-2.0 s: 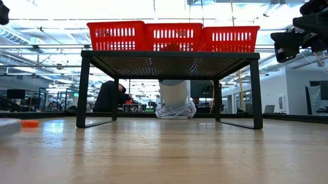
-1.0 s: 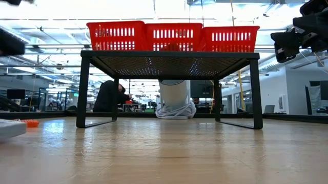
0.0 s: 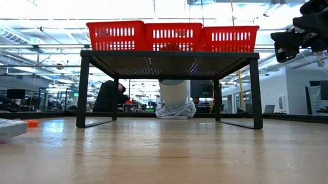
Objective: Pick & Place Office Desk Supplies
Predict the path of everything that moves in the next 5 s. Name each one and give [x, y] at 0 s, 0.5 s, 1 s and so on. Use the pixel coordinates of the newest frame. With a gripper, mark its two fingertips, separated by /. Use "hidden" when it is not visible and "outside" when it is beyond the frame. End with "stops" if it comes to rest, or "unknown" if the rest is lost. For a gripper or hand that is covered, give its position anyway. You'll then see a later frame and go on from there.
yellow blister pack: hidden [174, 4] [172, 17] [175, 33] [175, 33] [173, 41] stops
robot's left gripper: outside [183, 2]/outside [175, 24]/[178, 20] [180, 41]/[183, 38] [180, 41]/[183, 37] [177, 42]/[184, 33] [166, 12]/outside outside outside [32, 1]/outside [9, 83]/outside

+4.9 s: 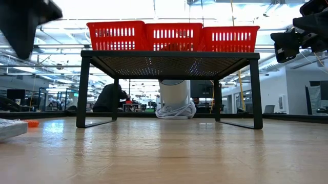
yellow blister pack: [10, 129] [10, 127] [16, 113] [22, 100] [39, 70] [104, 5] [145, 2] [152, 2] [160, 3] [165, 7] [169, 13]
robot's left gripper: [22, 62]/outside outside outside outside [40, 87]/[20, 84] [116, 18]/[111, 0] outside outside outside [175, 6]/outside [179, 26]/[181, 20]

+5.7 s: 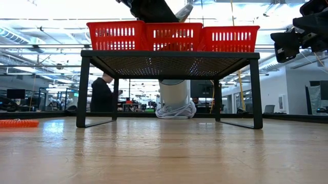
yellow blister pack: [174, 22] [175, 22] [174, 30] [174, 36] stops
robot's left gripper: [176, 31]/[178, 25] [176, 30]/[178, 25] [177, 30]/[178, 21] [165, 6]/outside [95, 23]/[92, 7] [75, 10]/outside [56, 49]/[60, 44] [23, 94]/[29, 94] [13, 123]/[24, 122] [8, 131]/[17, 131] [13, 130]/[18, 131]

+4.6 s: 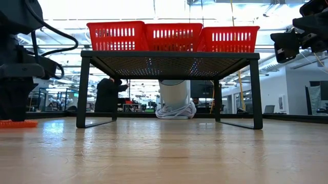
orange coil wristband: [17, 124] [16, 124] [16, 123] [17, 123] [25, 113] [34, 101] hidden hidden hidden [126, 10] [126, 13]
robot's left gripper: [7, 131]/[16, 132] [16, 130]/[21, 130] [18, 129]/[23, 130] [19, 129]/[24, 129] [21, 128]/[23, 128] [30, 111]/[30, 111] [59, 55]/[59, 55] outside outside [124, 6]/[124, 5] [124, 21]/[124, 19]

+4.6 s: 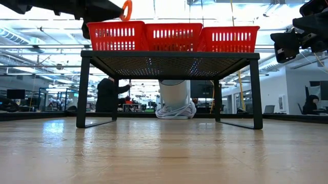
orange coil wristband: [126, 10] [126, 14] [126, 18] [118, 43] stops
robot's left gripper: [124, 13]/[124, 11] [124, 21]/[124, 19] [124, 21]/[124, 18] [122, 31]/[124, 20] outside outside outside outside outside outside outside

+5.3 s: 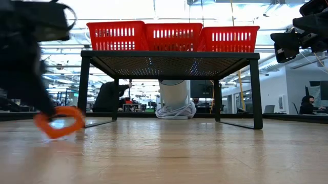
orange coil wristband: [60, 122] [120, 86] hidden hidden hidden [131, 6] [127, 19] [125, 30] stops
robot's left gripper: [54, 116]/[53, 116] [113, 85]/[112, 85] [167, 18]/[167, 15] outside outside outside [123, 14]/[124, 13] [122, 24]/[123, 23] stops

